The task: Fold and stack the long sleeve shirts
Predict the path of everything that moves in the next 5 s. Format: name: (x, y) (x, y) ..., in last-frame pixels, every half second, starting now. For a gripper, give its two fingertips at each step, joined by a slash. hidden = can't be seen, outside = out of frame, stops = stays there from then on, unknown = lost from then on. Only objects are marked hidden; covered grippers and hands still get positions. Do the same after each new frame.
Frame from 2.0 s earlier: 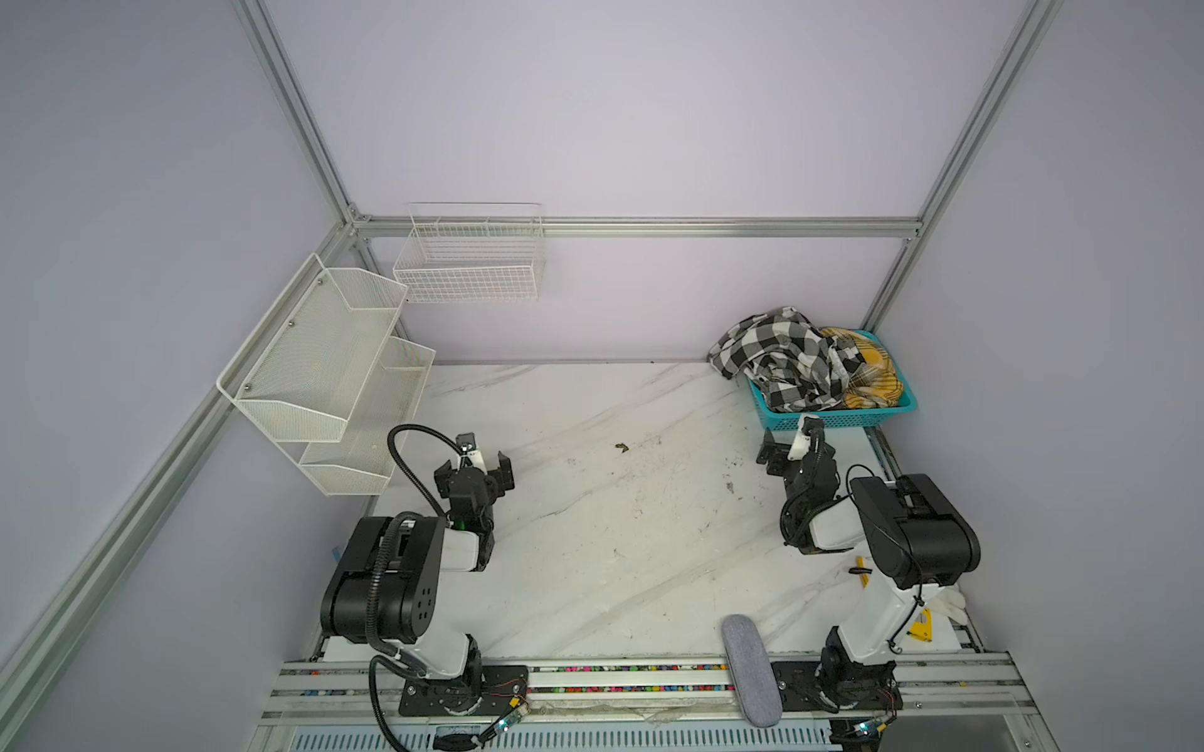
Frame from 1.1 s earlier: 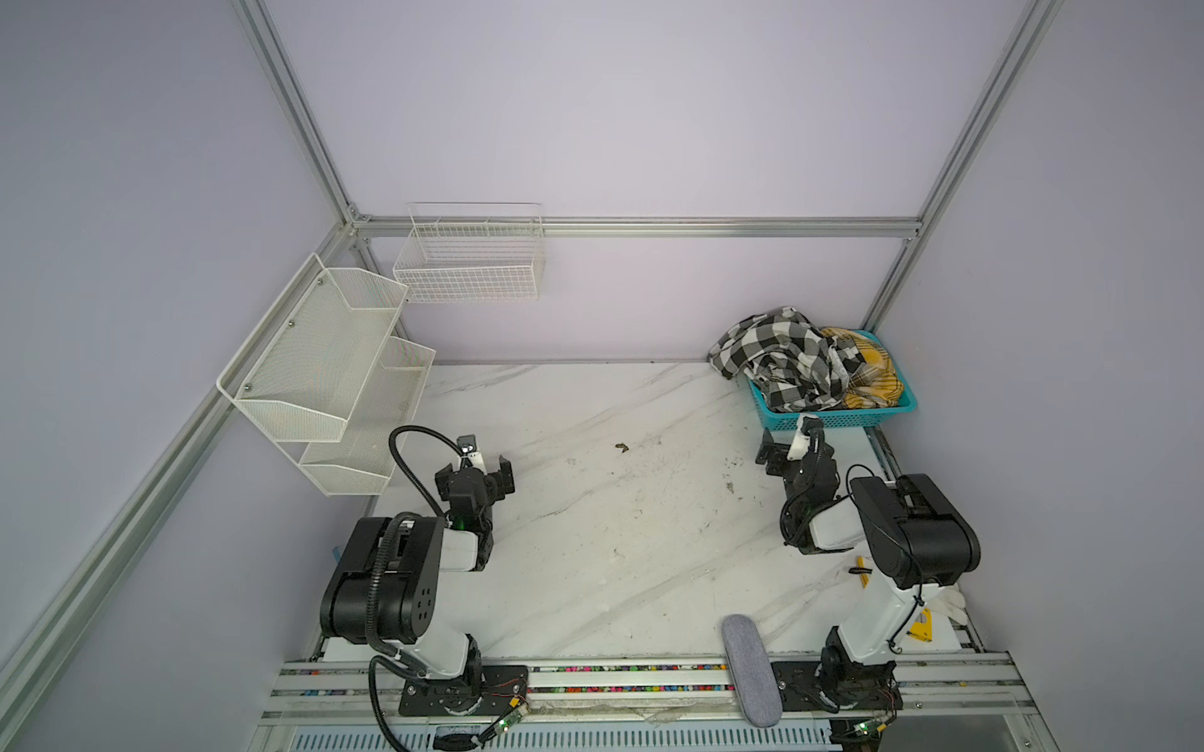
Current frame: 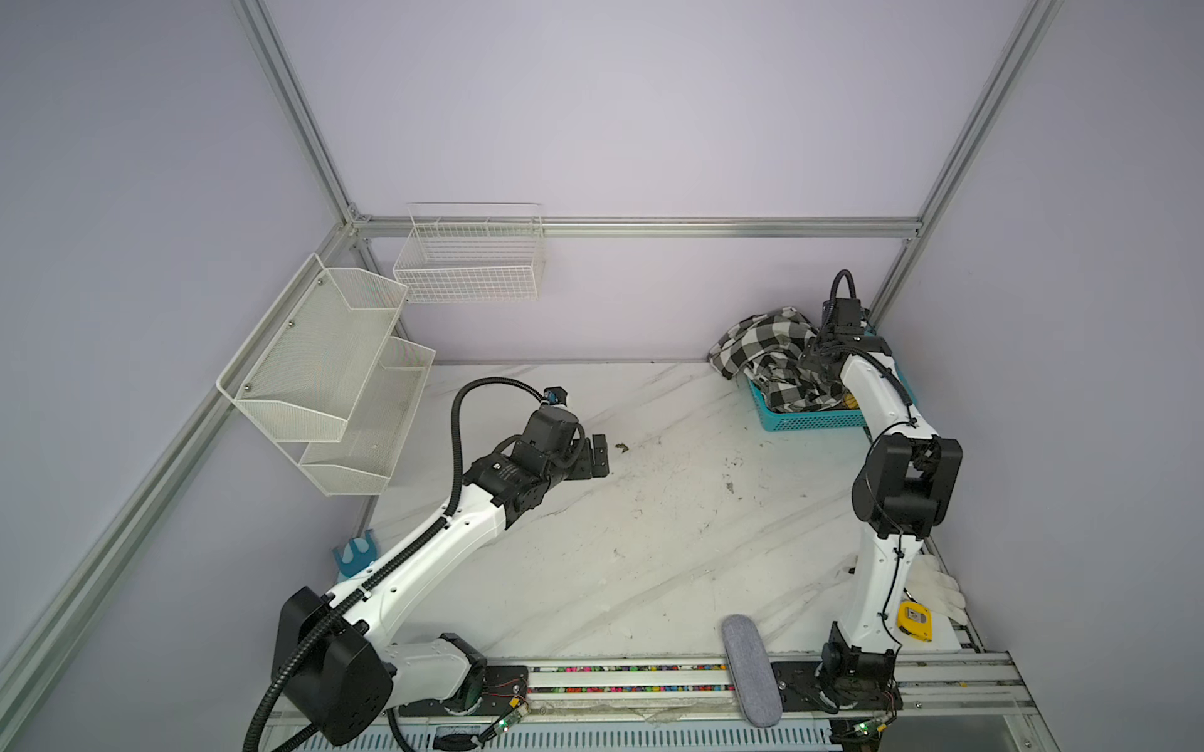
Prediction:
black and white checked shirt: (785, 357) (785, 357) (752, 374) (694, 444) (696, 441) (697, 438) (646, 447) (576, 467) (590, 470) (603, 470) (606, 470)
robot's left gripper: (558, 449)/(606, 446) (550, 451)/(596, 447) (500, 438)/(545, 420) (486, 482)/(530, 457) (541, 495)/(580, 473) (582, 490)/(588, 486) (516, 451)/(517, 451) (456, 438)/(456, 438) (597, 460)/(626, 460) (504, 534)/(547, 514) (512, 533)/(534, 519)
robot's right gripper: (812, 358)/(847, 372) (808, 359)/(808, 359) (667, 328)/(667, 328) (559, 515)/(604, 497) (625, 504)/(670, 497) (621, 548)/(657, 538) (604, 509)/(605, 509) (579, 503)/(580, 502) (687, 532)/(688, 532) (697, 510)/(698, 510) (694, 507)/(696, 507)

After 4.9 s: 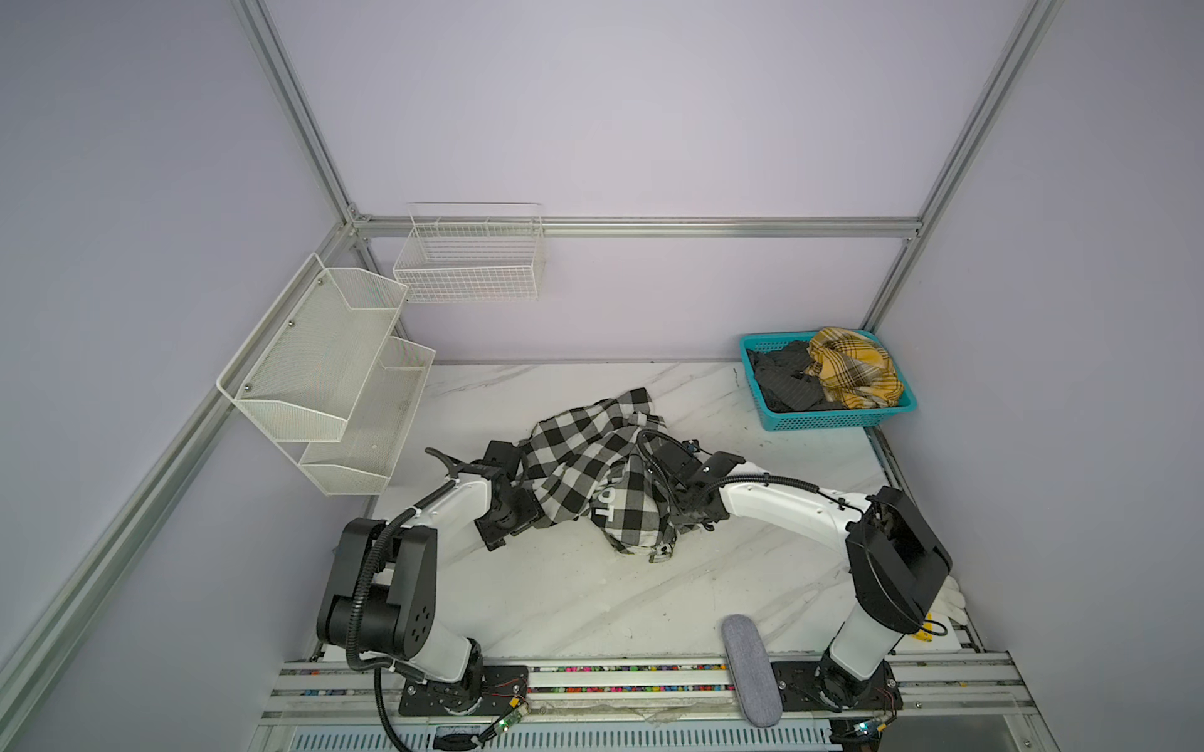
black and white checked shirt: (606, 470) (606, 470) (595, 457) (599, 468) (602, 470) (602, 470) (602, 470) (602, 470) (607, 435) (613, 399) (609, 441)
robot's left gripper: (508, 540)/(539, 521) (514, 511)/(514, 511) (548, 338)/(548, 337) (637, 404)/(665, 387) (483, 469)/(511, 442) (483, 503)/(510, 473) (486, 506)/(511, 477) (502, 506)/(518, 480) (507, 462)/(507, 462) (472, 357)/(472, 356) (482, 551)/(508, 522)
robot's right gripper: (695, 508)/(696, 508) (694, 506)/(695, 506) (693, 498)/(694, 498) (688, 503)/(706, 503) (662, 450)/(687, 452) (653, 477)/(676, 477) (656, 479)/(661, 479) (670, 473)/(670, 473) (695, 422)/(695, 422) (735, 336)/(735, 336) (746, 511)/(746, 511)

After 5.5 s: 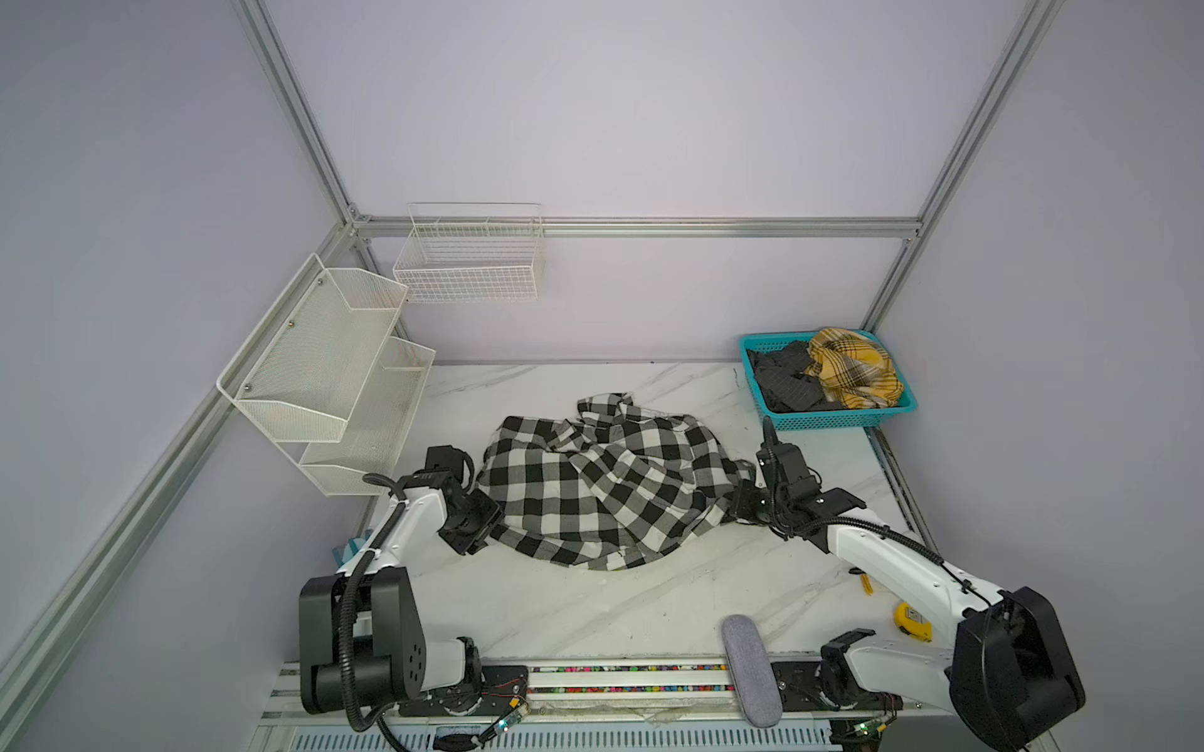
black and white checked shirt: (604, 483) (604, 483) (607, 476) (607, 415) (599, 405) (604, 476) stops
robot's left gripper: (488, 542)/(502, 523) (489, 549)/(502, 531) (508, 533)/(508, 533) (462, 400)/(462, 400) (446, 417)/(446, 416) (512, 569)/(512, 569) (500, 556)/(501, 556) (487, 552)/(488, 551) (479, 549)/(480, 549) stops
robot's right gripper: (736, 499)/(736, 499) (734, 499)/(734, 499) (732, 495)/(733, 495) (722, 384)/(722, 384) (746, 375)/(746, 375) (730, 517)/(750, 525) (706, 473)/(738, 481) (702, 509)/(725, 516) (699, 513)/(704, 515) (698, 507)/(709, 512) (690, 513)/(703, 518)

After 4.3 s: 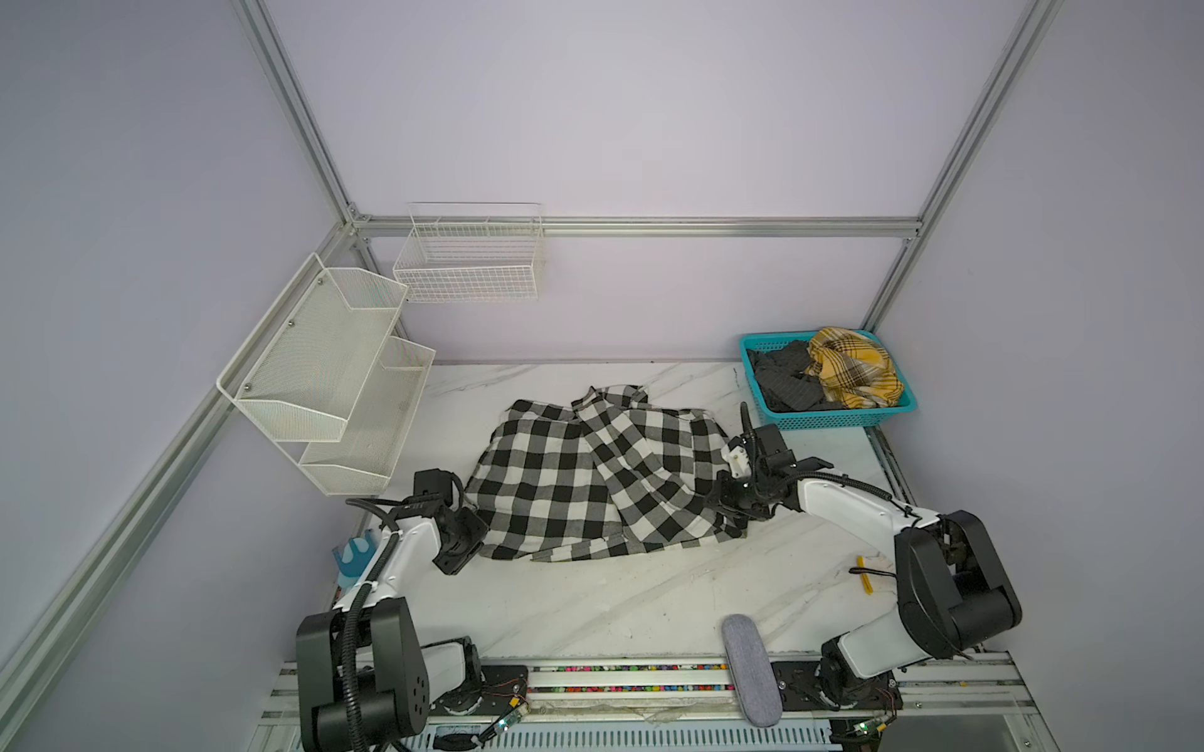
robot's left gripper: (477, 547)/(478, 547) (476, 548)/(476, 548) (476, 549)/(477, 549) (476, 549)/(476, 549) (472, 546)/(472, 546) (470, 504)/(470, 504) (498, 468)/(498, 467) (498, 477)/(499, 477) (492, 466)/(513, 450) (508, 499)/(511, 497) (509, 505)/(510, 504)
robot's right gripper: (702, 504)/(706, 505) (692, 522)/(704, 526) (692, 502)/(706, 506) (700, 511)/(702, 512) (706, 492)/(706, 492) (730, 460)/(730, 460) (725, 455)/(725, 455) (720, 462)/(720, 462) (712, 454)/(733, 462) (637, 409)/(663, 410) (602, 409)/(623, 406)

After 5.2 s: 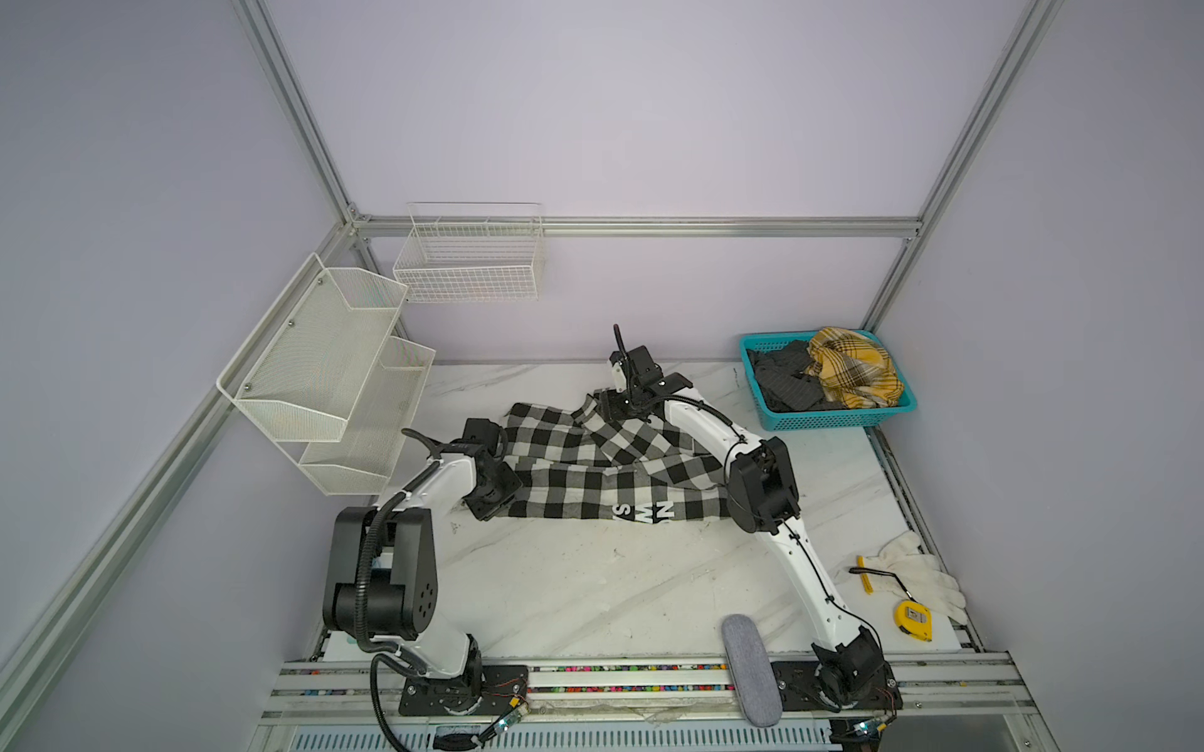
robot's left gripper: (508, 504)/(511, 502) (520, 483)/(537, 468) (534, 452)/(553, 426) (558, 470)/(573, 447) (566, 472)/(582, 449) (560, 474)/(581, 442) (564, 482)/(583, 453) (581, 475)/(583, 472) (558, 432)/(559, 432) (554, 429)/(554, 428) (531, 442)/(531, 442)
robot's right gripper: (596, 410)/(615, 408) (604, 412)/(604, 412) (579, 463)/(579, 463) (582, 478)/(583, 478) (579, 479)/(580, 479) (583, 473)/(583, 473) (584, 475)/(584, 475) (586, 476)/(586, 476) (638, 416)/(676, 424) (657, 458)/(678, 487) (674, 451)/(684, 477)

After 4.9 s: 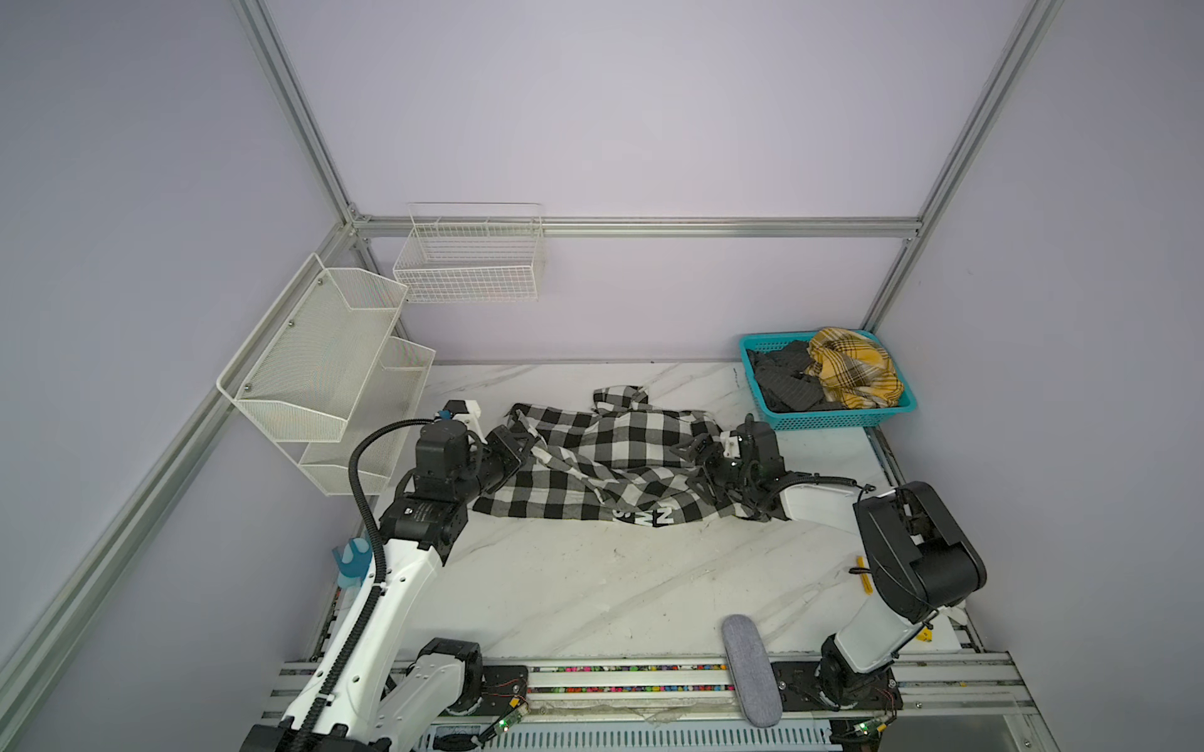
black and white checked shirt: (615, 464) (615, 464) (615, 464) (615, 464) (615, 464) (615, 464) (615, 464) (618, 464) (616, 483) (617, 509) (616, 509)
robot's left gripper: (531, 438)/(531, 437) (533, 434)/(533, 433) (532, 431)/(532, 431) (535, 429)/(535, 429) (511, 438)/(512, 437) (505, 469)/(505, 469) (486, 500)/(500, 481) (509, 491)/(516, 483) (508, 511)/(510, 509) (487, 556)/(503, 539) (480, 440)/(507, 424)
robot's right gripper: (671, 450)/(684, 481) (674, 452)/(683, 478) (673, 464)/(674, 468) (700, 442)/(700, 443) (702, 461)/(702, 461) (688, 483)/(688, 483) (688, 477)/(699, 500) (682, 457)/(694, 462) (670, 501)/(679, 502) (675, 516)/(696, 519) (640, 405)/(669, 409)

